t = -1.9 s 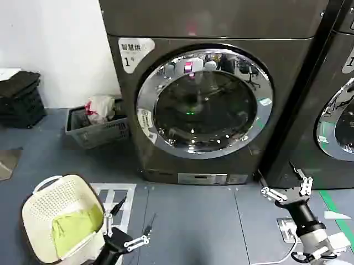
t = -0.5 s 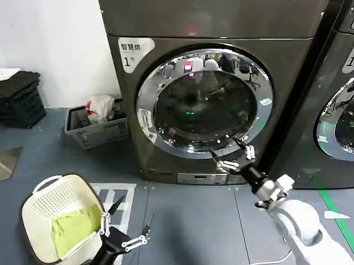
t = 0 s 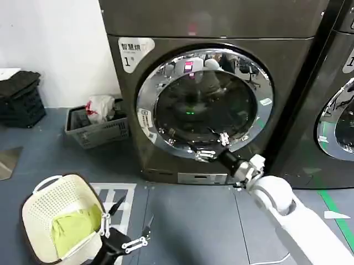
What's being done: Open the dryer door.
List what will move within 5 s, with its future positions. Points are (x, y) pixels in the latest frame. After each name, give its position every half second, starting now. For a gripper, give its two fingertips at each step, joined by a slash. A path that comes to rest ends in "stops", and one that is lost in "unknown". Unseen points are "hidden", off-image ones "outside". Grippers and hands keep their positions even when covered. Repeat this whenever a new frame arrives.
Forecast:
round glass dryer door: (205, 104) (205, 104) (205, 104) (205, 104) (205, 104) (205, 104) (204, 104) (203, 105) (202, 109) (202, 113) (203, 119)
left gripper: (125, 196)/(154, 214) (125, 196)/(154, 214) (124, 196)/(153, 214) (124, 197)/(153, 215) (123, 197)/(152, 214) (122, 197)/(152, 214) (121, 197)/(151, 214) (118, 196)/(148, 212) (107, 188)/(137, 201) (93, 171)/(121, 183) (86, 157)/(111, 169)
right gripper: (187, 143)/(207, 128) (175, 138)/(196, 121) (161, 135)/(182, 118) (152, 133)/(172, 118) (146, 134)/(165, 118) (141, 135)/(158, 119) (136, 137)/(153, 120) (134, 143)/(151, 124) (133, 153)/(150, 131) (134, 167)/(151, 139) (139, 183)/(155, 150)

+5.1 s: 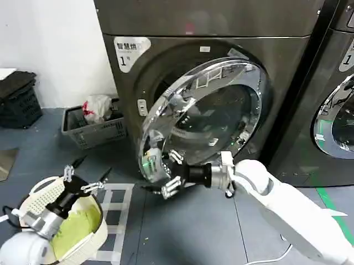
round glass dryer door: (204, 121) (212, 132) (224, 141) (237, 151) (261, 162) (294, 169) (311, 171) (322, 170) (332, 158) (339, 145) (337, 141)
left gripper: (87, 155)/(112, 167) (113, 144)/(135, 162) (145, 140)/(165, 162) (183, 142)/(197, 166) (211, 142)/(222, 171) (228, 143)/(239, 173) (244, 141)/(253, 172) (268, 140)/(276, 171) (282, 139)/(291, 169) (291, 137)/(300, 166) (286, 136)/(296, 164)
right gripper: (140, 187)/(157, 153) (160, 206)/(174, 166) (201, 206)/(217, 171) (254, 194)/(278, 172) outside outside outside outside outside outside outside

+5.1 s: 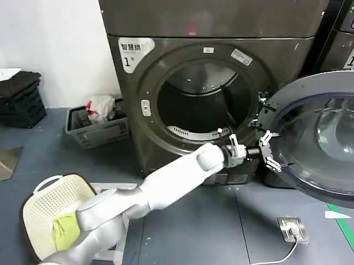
left gripper: (285, 135)/(295, 163) (296, 144)/(307, 176) (269, 143)/(280, 176) (228, 144)/(240, 176) (160, 154)/(177, 174) (111, 170)/(126, 178) (88, 177)/(85, 189) (64, 184)/(45, 200) (62, 192)/(42, 209) (60, 199)/(39, 218) (58, 207)/(35, 226)

